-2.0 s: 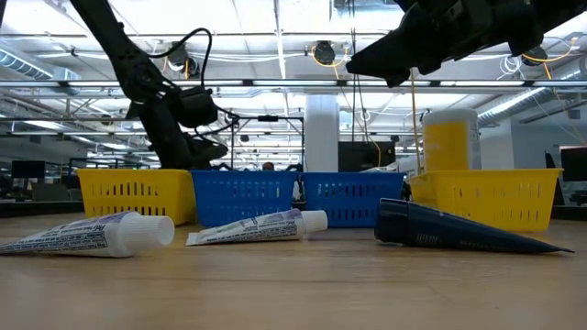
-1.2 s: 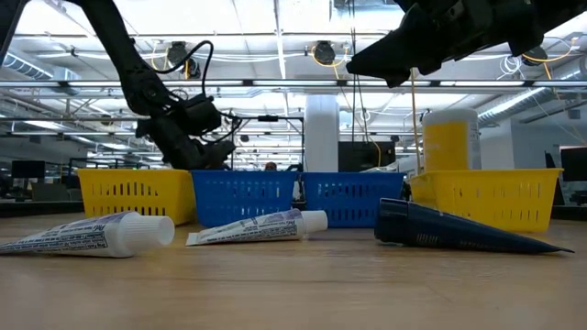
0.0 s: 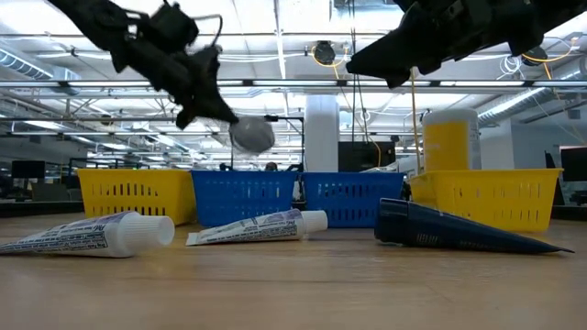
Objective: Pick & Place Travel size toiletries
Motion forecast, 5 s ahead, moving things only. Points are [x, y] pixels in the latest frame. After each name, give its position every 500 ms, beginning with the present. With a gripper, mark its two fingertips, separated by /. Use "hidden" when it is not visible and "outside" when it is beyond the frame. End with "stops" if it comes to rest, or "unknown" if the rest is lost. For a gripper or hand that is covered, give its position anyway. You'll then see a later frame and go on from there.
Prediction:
round black item in clear plastic bag: [250, 135] [261, 95] [276, 69] [303, 87] [321, 88] [328, 77] [333, 88] [336, 109] [342, 134] [350, 147] [350, 151]
robot's left gripper: [236, 121]/[236, 120] [245, 78]/[245, 78] [253, 49]/[253, 49] [287, 58]/[287, 58] [303, 58]/[303, 58] [308, 49]/[308, 49] [297, 54]/[300, 54] [283, 56]/[290, 55] stops
robot's right gripper: [351, 64]/[347, 70] [341, 46]/[339, 53] [337, 48]/[336, 55] [336, 51]/[335, 58] [338, 48]/[335, 62] [337, 55]/[335, 61] [336, 68]/[336, 69] [341, 85]/[342, 87] [338, 115]/[339, 117] [356, 129]/[356, 131] [358, 130]/[359, 132]

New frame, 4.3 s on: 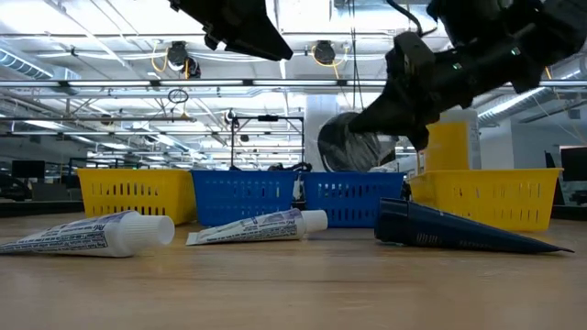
round black item in clear plastic bag: [349, 146] [350, 150] [350, 154] [350, 158] [350, 171] [352, 178] stops
robot's right gripper: [351, 131]/[351, 133] [357, 132]/[358, 133] [359, 131]/[359, 133] [353, 142]/[354, 147] [349, 127]/[351, 138] [348, 121]/[351, 129] [365, 151]/[369, 157] [365, 155]/[371, 161] [370, 159]/[377, 166] [357, 176]/[364, 182] [362, 185]/[370, 191]

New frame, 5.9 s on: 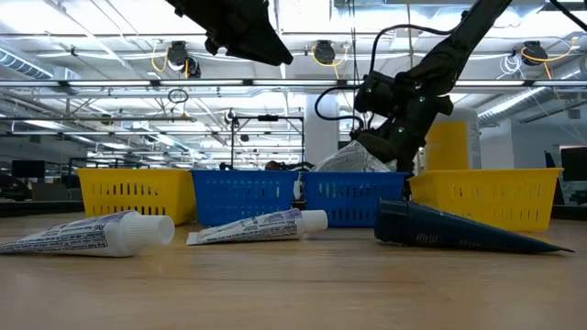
dark blue tube: hidden hidden hidden [333, 112] [330, 80] [329, 58] [335, 60] [336, 66] [336, 63] [333, 67] [313, 85]
robot's left gripper: [284, 63]/[291, 61] [284, 63]/[291, 61] [284, 63]/[291, 61] [285, 62]/[293, 59] [288, 56]/[296, 51] [292, 59]/[300, 53] [300, 56]/[307, 49] [302, 51]/[309, 44] [304, 53]/[311, 45] [308, 49]/[308, 49] [298, 67]/[298, 67]
robot's right gripper: [363, 206]/[371, 210] [367, 207]/[372, 210] [354, 168]/[359, 172] [347, 111]/[350, 118] [346, 85]/[348, 89] [348, 67]/[350, 68] [356, 67]/[357, 67] [359, 79]/[360, 79] [355, 70]/[356, 70] stops

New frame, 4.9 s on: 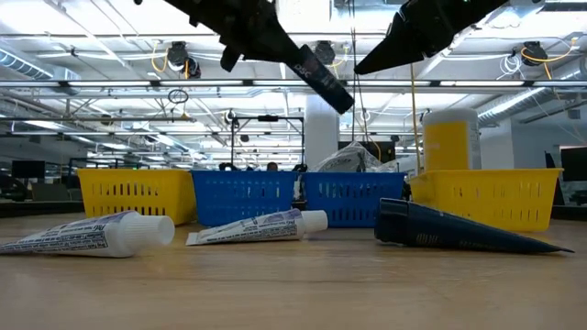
dark blue tube: [320, 80] [287, 105] [235, 117] [230, 135] [231, 160] [227, 174] hidden hidden hidden hidden hidden
dark blue tube: [461, 229] [461, 229] [461, 229] [461, 229] [461, 229] [461, 229] [461, 229] [461, 229] [461, 229] [457, 228] [451, 216]
robot's left gripper: [303, 60]/[303, 60] [271, 80]/[271, 80] [222, 93]/[222, 93] [224, 100]/[224, 100] [234, 125]/[234, 125] [237, 132]/[242, 129] [246, 127]/[253, 122] [254, 118]/[261, 111] stops
robot's right gripper: [356, 72]/[358, 72] [357, 73]/[358, 72] [356, 72]/[358, 72] [356, 72]/[358, 72] [362, 61]/[358, 64] [388, 36]/[375, 46] [456, 56]/[423, 75] [460, 129]/[425, 140] [413, 193]/[391, 191] [411, 207]/[394, 203] [421, 257]/[401, 248]

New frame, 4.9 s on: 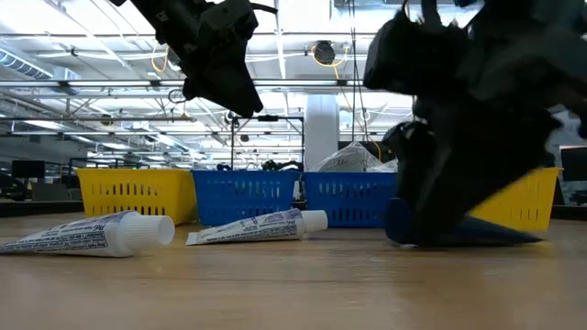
dark blue tube: [454, 226] [441, 176] [428, 126] [398, 62] [349, 11] [328, 7] [329, 4] [320, 5] [313, 5] [308, 5] [303, 5]
robot's left gripper: [254, 117]/[261, 110] [254, 117]/[261, 110] [254, 117]/[261, 110] [275, 97]/[282, 89] [296, 69]/[302, 60] [301, 60]/[307, 50] [301, 52]/[309, 43] [304, 46]/[313, 38] [307, 39]/[316, 29] [305, 41]/[316, 31] [304, 44]/[315, 36]
robot's right gripper: [417, 249]/[398, 242] [420, 257]/[403, 249] [408, 207]/[395, 206] [356, 42]/[352, 50] outside outside outside outside/[309, 4] outside/[305, 8] [292, 1]/[298, 12] outside

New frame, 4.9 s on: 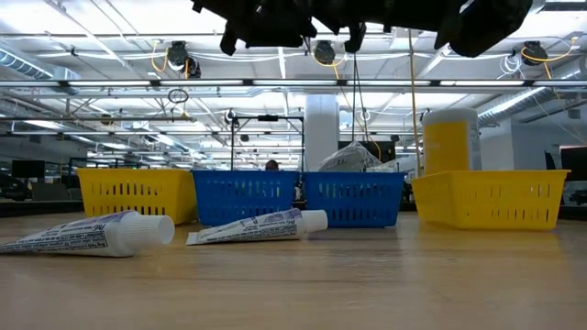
dark blue tube: [304, 5] [301, 6] [300, 11] [283, 20] [268, 41] [256, 83] [246, 116] hidden hidden hidden hidden
robot's left gripper: [305, 43]/[315, 34] [305, 46]/[312, 40] [305, 47]/[305, 47] [281, 52]/[281, 52] [237, 72]/[237, 72] [224, 102]/[224, 102] [226, 131]/[226, 131] [224, 133]/[227, 132] [218, 134]/[223, 129] [151, 91]/[136, 72] [99, 175]/[73, 171]
robot's right gripper: outside outside outside/[292, 1] outside outside outside outside outside outside outside/[301, 7] outside/[301, 7]

